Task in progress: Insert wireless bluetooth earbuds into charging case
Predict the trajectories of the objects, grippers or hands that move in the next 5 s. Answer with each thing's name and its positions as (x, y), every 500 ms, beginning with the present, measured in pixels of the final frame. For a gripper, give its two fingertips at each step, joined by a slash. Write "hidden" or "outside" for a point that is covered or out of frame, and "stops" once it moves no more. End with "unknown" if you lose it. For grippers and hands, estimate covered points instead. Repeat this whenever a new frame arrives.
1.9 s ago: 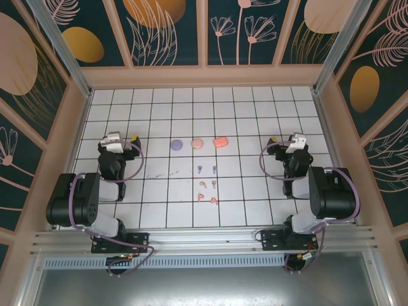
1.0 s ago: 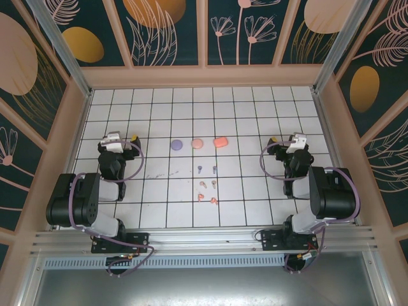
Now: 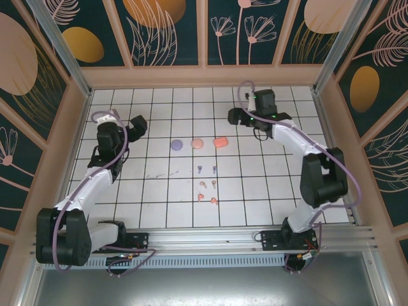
coral earbud charging case: (221, 142) (221, 142) (221, 142) (222, 142) (222, 138) (216, 124) (207, 120) stops
robot's left gripper: (122, 127)/(140, 117) (135, 130)/(153, 121) (136, 130)/(153, 122) (136, 130)/(154, 122) (139, 132)/(154, 121) (171, 131)/(183, 126) (196, 130)/(203, 128) (203, 125)/(208, 124) (204, 124)/(208, 123) stops
robot's right gripper: (232, 115)/(249, 115) (215, 138)/(231, 135) (214, 142)/(229, 137) (215, 141)/(228, 137) (217, 141)/(228, 140) (211, 114)/(221, 119) (203, 113)/(212, 120) stops

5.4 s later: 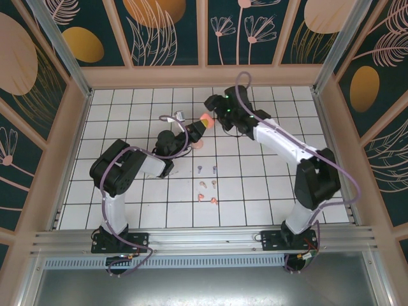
coral earbud charging case: (207, 120) (214, 126) (218, 131) (220, 133) (220, 132) (220, 131) (220, 130) (219, 130) (221, 130) (223, 130) (225, 129)
robot's left gripper: (205, 121)/(207, 121) (211, 122)/(213, 122) (218, 131)/(219, 132) (217, 131)/(218, 132) (218, 131)/(219, 132) (218, 130)/(219, 131) (218, 128)/(218, 129) (218, 130)/(218, 130) (217, 129)/(218, 130) (208, 114)/(217, 120) (209, 114)/(215, 120)
robot's right gripper: (208, 103)/(220, 115) (232, 126)/(245, 131) (224, 136)/(236, 133) (224, 135)/(235, 133) (231, 136)/(240, 135) (226, 133)/(231, 132) (226, 131)/(229, 131) (224, 132)/(226, 131) (224, 130)/(224, 130) (235, 123)/(235, 123) (231, 129)/(231, 129)

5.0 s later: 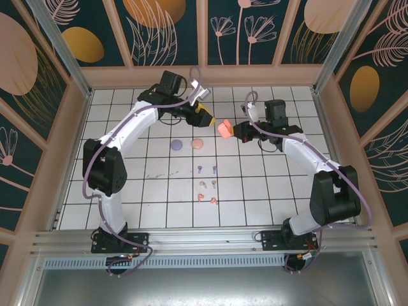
coral earbud charging case: (225, 129) (218, 133) (215, 131) (214, 130) (212, 131) (197, 127) (176, 121) (159, 121) (142, 121) stops
robot's left gripper: (209, 113)/(215, 120) (211, 126)/(214, 131) (211, 130)/(214, 134) (212, 133)/(213, 135) (212, 136)/(213, 137) (199, 120)/(201, 122) (173, 122)/(176, 124) (147, 115)/(151, 116) (143, 122)/(147, 122) (144, 122)/(148, 122) (146, 123)/(150, 123)
robot's right gripper: (231, 129)/(232, 129) (221, 132)/(221, 132) (220, 129)/(220, 129) (217, 129)/(218, 129) (217, 129)/(221, 126) (219, 145)/(227, 143) (204, 180)/(214, 180) (187, 190)/(197, 191) (193, 194)/(203, 195) stops

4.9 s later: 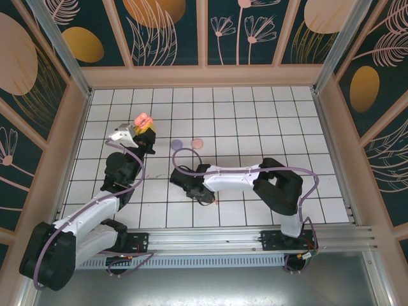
coral earbud charging case: (143, 122) (145, 122) (147, 122) (149, 122) (151, 122) (153, 121) stops
robot's left gripper: (145, 123)/(149, 123) (147, 123)/(151, 123) (148, 124)/(152, 124) (150, 123)/(154, 123) (153, 123)/(157, 124) (155, 122)/(159, 122) stops
robot's right gripper: (195, 192)/(205, 194) (196, 192)/(205, 193) (196, 192)/(205, 194) (196, 193)/(204, 194) (198, 193)/(204, 194) (195, 192)/(204, 194) (193, 196)/(203, 198) (195, 196)/(203, 197) (198, 191)/(206, 192) (189, 192)/(199, 194) (186, 189)/(195, 190)

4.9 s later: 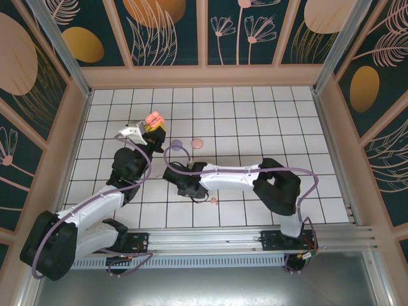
coral earbud charging case: (155, 120) (155, 120) (155, 120) (155, 120) (155, 120) (155, 120) (155, 120) (158, 122) (161, 123) (164, 124) (169, 121)
robot's left gripper: (157, 121)/(161, 122) (156, 121)/(160, 121) (156, 121)/(160, 121) (156, 121)/(160, 121) (157, 121)/(161, 122) (157, 121)/(161, 122) (157, 122)/(161, 122) (158, 122)/(162, 122) (156, 122)/(160, 122) (167, 126)/(171, 128) (167, 121)/(172, 123)
robot's right gripper: (184, 189)/(194, 189) (186, 192)/(196, 192) (186, 196)/(194, 196) (187, 196)/(199, 196) (194, 193)/(207, 195) (195, 195)/(206, 197) (197, 195)/(206, 197) (199, 195)/(204, 196) (202, 181)/(206, 182) (218, 129)/(223, 131) (208, 100)/(213, 100)

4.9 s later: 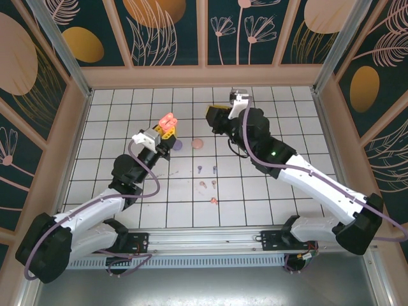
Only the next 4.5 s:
coral earbud charging case: (168, 122) (173, 113) (177, 112) (177, 112) (177, 112) (178, 112) (178, 112) (179, 113) (178, 114) (176, 115)
robot's left gripper: (169, 123)/(173, 126) (173, 114)/(178, 117) (179, 113)/(184, 115) (180, 113)/(185, 115) (180, 113)/(185, 115) (181, 113)/(186, 116) (181, 114)/(186, 116) (182, 114)/(187, 117) (182, 114)/(187, 117) (179, 114)/(184, 117)
robot's right gripper: (210, 106)/(214, 105) (201, 102)/(205, 100) (187, 106)/(190, 103) (180, 110)/(183, 108) (178, 108)/(181, 106) (177, 109)/(181, 107) (178, 110)/(182, 108) (177, 111)/(183, 107) (177, 110)/(188, 105) (210, 100)/(223, 98)

